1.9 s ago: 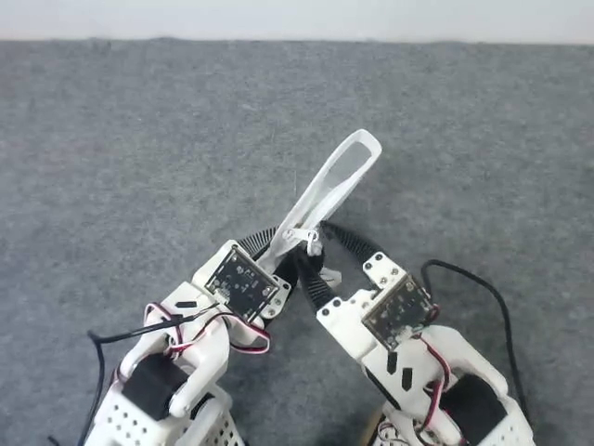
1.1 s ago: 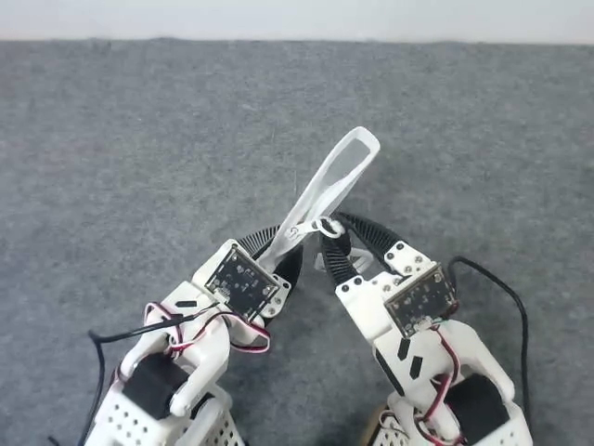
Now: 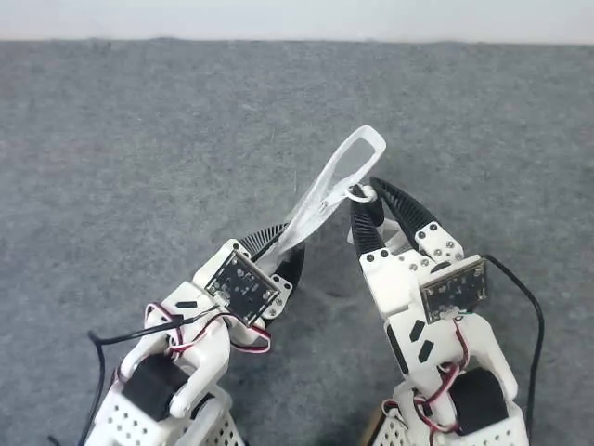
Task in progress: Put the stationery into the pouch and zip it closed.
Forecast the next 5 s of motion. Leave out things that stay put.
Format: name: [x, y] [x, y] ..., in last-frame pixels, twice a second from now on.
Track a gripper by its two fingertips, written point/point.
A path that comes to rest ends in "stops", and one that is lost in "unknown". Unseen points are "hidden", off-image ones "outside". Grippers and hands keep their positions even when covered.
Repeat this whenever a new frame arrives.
translucent white zipper pouch: [317, 203] [316, 201] [314, 204] [312, 203] [301, 191] [297, 188] [294, 187] [292, 185] [292, 184] stops
left gripper: [295, 222]/[303, 229] [293, 221]/[302, 228] [292, 227]/[301, 232] [290, 226]/[300, 231] [275, 210]/[288, 217] [270, 205]/[284, 214] [268, 205]/[281, 213] [266, 204]/[279, 212] stops
right gripper: [355, 185]/[370, 177] [353, 170]/[367, 164] [344, 188]/[356, 182] [328, 197]/[339, 190] [319, 203]/[330, 197] [318, 202]/[330, 194] [319, 173]/[331, 165] [322, 143]/[335, 135] [332, 110]/[345, 104] [342, 92]/[355, 85] [352, 73]/[365, 66]

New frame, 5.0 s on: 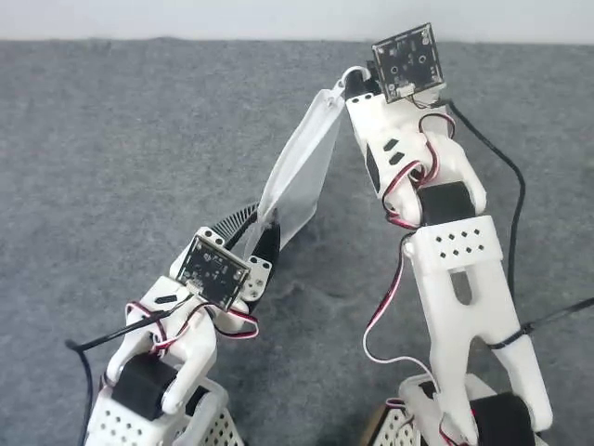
translucent white zipper pouch: [292, 180] [293, 181] [290, 180] [288, 179] [263, 178] [207, 159] [220, 179] [248, 241] [274, 299] stops
left gripper: [265, 201]/[277, 208] [263, 203]/[275, 211] [261, 204]/[272, 211] [260, 204]/[271, 210] [221, 194]/[236, 198] [181, 188]/[194, 193] [209, 193]/[229, 210] [215, 201]/[260, 219] [221, 209]/[284, 227] [219, 207]/[227, 216] [187, 191]/[195, 198]
right gripper: [353, 72]/[366, 65] [361, 93]/[378, 90] [348, 131]/[376, 126] [337, 179]/[358, 170] [330, 207]/[340, 202] [325, 216]/[332, 213] [328, 212]/[334, 209] [342, 206]/[349, 204] [354, 200]/[362, 199] [354, 196]/[361, 195] [374, 187]/[380, 186]

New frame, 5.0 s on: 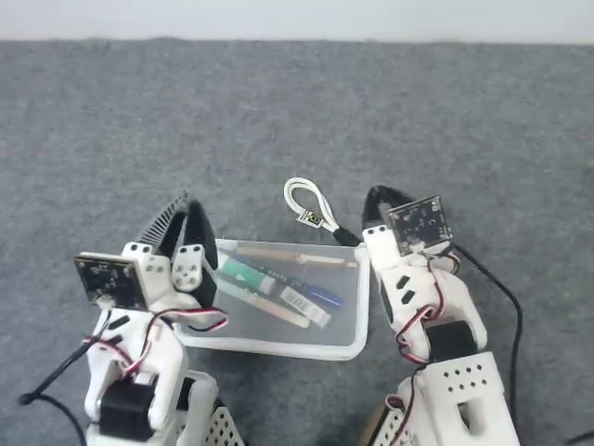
left gripper: [187, 191]/[195, 199] [193, 180]/[202, 188] [197, 174]/[207, 183] [196, 179]/[206, 189] [194, 190]/[203, 198] [194, 200]/[204, 206] [196, 213]/[207, 216] [197, 226]/[209, 227] [196, 238]/[208, 240] [195, 251]/[207, 254] [195, 258]/[206, 262]
right gripper: [373, 187]/[380, 186] [382, 184]/[388, 184] [386, 182]/[392, 182] [407, 185]/[413, 186] [425, 203]/[431, 203] [419, 231]/[426, 231] [418, 253]/[424, 251] [420, 270]/[426, 269] [434, 275]/[440, 274] [448, 280]/[455, 279] [456, 282]/[463, 282]

